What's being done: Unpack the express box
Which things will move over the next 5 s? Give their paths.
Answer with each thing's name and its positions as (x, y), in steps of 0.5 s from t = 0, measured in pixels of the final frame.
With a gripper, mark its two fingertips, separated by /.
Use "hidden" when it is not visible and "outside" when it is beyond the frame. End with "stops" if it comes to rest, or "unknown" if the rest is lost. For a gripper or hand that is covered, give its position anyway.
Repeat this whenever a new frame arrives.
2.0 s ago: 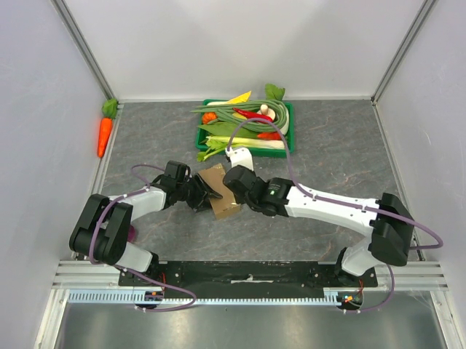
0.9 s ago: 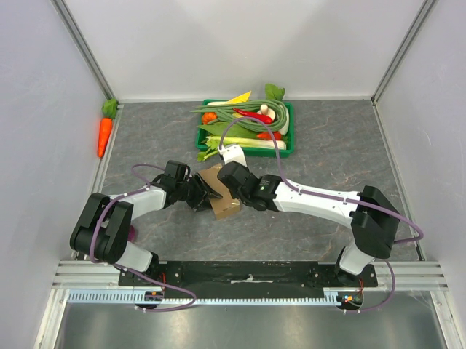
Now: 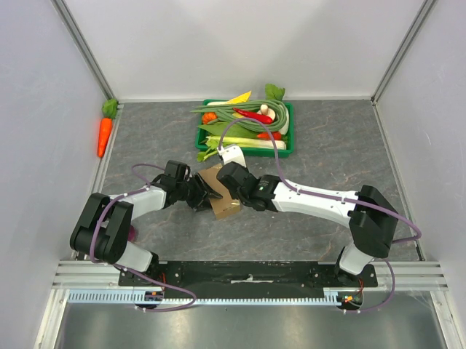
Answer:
yellow utility knife: (237, 200) (237, 200) (237, 200) (238, 201) hidden hidden hidden hidden (239, 190) hidden hidden
robot's left gripper: (213, 205)/(220, 197) (213, 205)/(220, 197) (213, 205)/(220, 197) (213, 205)/(220, 197) (213, 205)/(220, 197) (213, 205)/(220, 197) (213, 205)/(220, 197) (211, 203)/(219, 195) (200, 195)/(213, 185) (214, 190)/(222, 188) (198, 199)/(206, 195)
robot's right gripper: (235, 183)/(236, 183) (235, 182)/(235, 182) (235, 183)/(236, 182) (236, 185)/(236, 184) (237, 190)/(238, 190) (239, 196)/(240, 196) (241, 195)/(242, 194) (252, 177)/(253, 177) (244, 181)/(245, 181) (243, 196)/(243, 196) (249, 156)/(250, 156)

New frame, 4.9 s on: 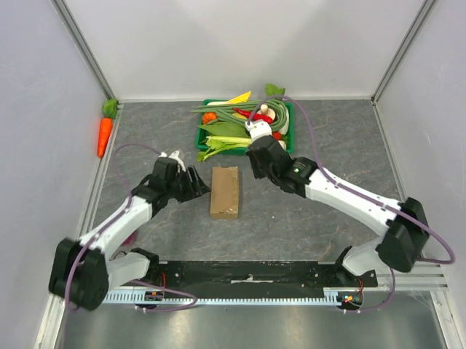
brown cardboard box: (225, 193) (225, 193) (232, 194) (240, 195) (244, 195) stops
yellow utility knife: hidden hidden hidden hidden (272, 206) (262, 200) (254, 195) (249, 195) (243, 196) (242, 198) hidden
robot's left gripper: (198, 195)/(210, 190) (202, 224)/(206, 221) (211, 222)/(215, 219) (209, 211)/(213, 209) (223, 175)/(228, 172) (213, 168)/(222, 163) (221, 188)/(233, 183) (225, 194)/(234, 191) stops
robot's right gripper: (254, 164)/(255, 164) (234, 151)/(234, 151) (236, 162)/(237, 162) (261, 175)/(261, 175) (270, 206)/(270, 206) (262, 203)/(263, 203) (247, 190)/(247, 189) (238, 192)/(238, 191) (240, 192)/(241, 192) (240, 196)/(241, 196) (244, 204)/(244, 203)

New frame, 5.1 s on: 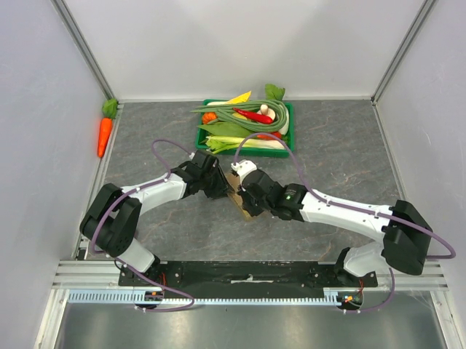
brown cardboard box: (244, 194) (244, 193) (244, 191) (242, 191) (236, 195) (242, 196) (248, 196) (254, 198) (254, 205) stops
yellow utility knife: hidden hidden hidden hidden (253, 205) (260, 202) hidden (259, 180) (269, 190) (273, 194) (273, 194)
robot's left gripper: (227, 194)/(232, 191) (226, 194)/(232, 191) (225, 193)/(231, 189) (213, 192)/(229, 185) (222, 192)/(231, 188) (215, 178)/(228, 174) (226, 212)/(235, 212) (235, 223)/(244, 223) (225, 205)/(234, 201) (229, 200)/(241, 195) (242, 203)/(243, 202)
robot's right gripper: (245, 205)/(246, 205) (249, 209)/(249, 209) (253, 204)/(254, 204) (267, 184)/(268, 184) (253, 200)/(254, 200) (259, 200)/(260, 199) (247, 164)/(248, 164) (253, 168)/(254, 168) (268, 187)/(269, 186) (272, 190)/(273, 190) (272, 191)/(272, 191)

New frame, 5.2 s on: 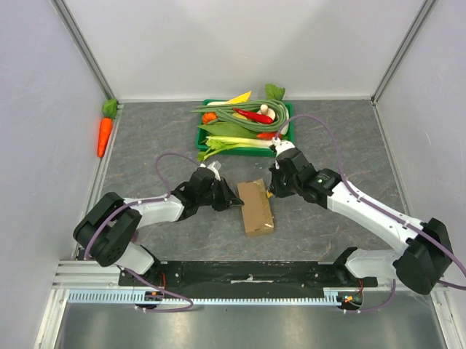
brown cardboard box: (256, 208) (250, 209) (244, 209) (240, 210) (240, 210) (240, 210) (240, 210) (240, 210) (237, 210) (232, 209) (229, 207)
yellow utility knife: (273, 193) (268, 195) (263, 197) (259, 198) (255, 198) (257, 195) (256, 202) (252, 219) (256, 217) (259, 210) hidden
robot's left gripper: (241, 204)/(242, 203) (235, 207)/(236, 206) (228, 218)/(229, 217) (214, 209)/(224, 204) (220, 204)/(233, 200) (224, 201)/(237, 197) (214, 171)/(231, 168) (228, 178)/(242, 176) (224, 185)/(235, 183) (207, 195)/(217, 192) (199, 207)/(211, 203)
robot's right gripper: (271, 189)/(272, 189) (274, 173)/(275, 173) (272, 188)/(272, 188) (257, 196)/(258, 195) (253, 196)/(254, 196) (252, 195)/(252, 194) (260, 183)/(260, 183) (251, 220)/(251, 219) (255, 214)/(255, 213) (257, 197)/(257, 197) (251, 186)/(251, 186)

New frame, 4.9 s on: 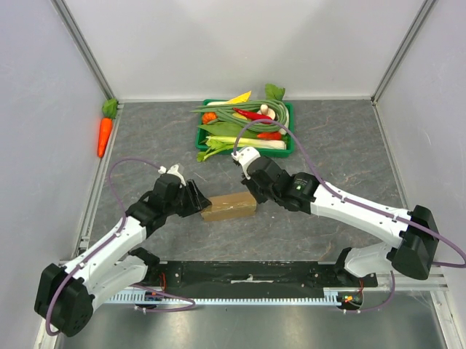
robot's left gripper: (201, 207)/(210, 203) (207, 182)/(223, 183) (227, 189)/(240, 200) (234, 199)/(243, 210) (237, 196)/(246, 207) stops
robot's right gripper: (252, 189)/(253, 188) (257, 172)/(258, 172) (274, 179)/(274, 179) (277, 185)/(277, 184) (271, 187)/(271, 187) (269, 185)/(269, 185) stops

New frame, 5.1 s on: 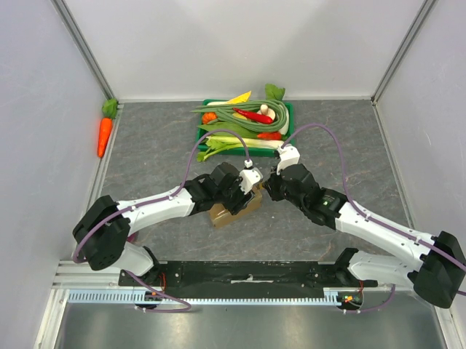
yellow utility knife: (266, 186) (266, 186) (267, 188) (268, 190) (269, 191) (271, 192) (273, 192) (276, 193) (282, 191) stops
robot's right gripper: (266, 183)/(267, 183) (266, 182)/(267, 182) (266, 184)/(266, 184) (266, 187)/(267, 186) (265, 189)/(266, 189) (268, 190)/(268, 190) (272, 191)/(273, 191) (273, 190)/(274, 190) (284, 185)/(284, 185) stops

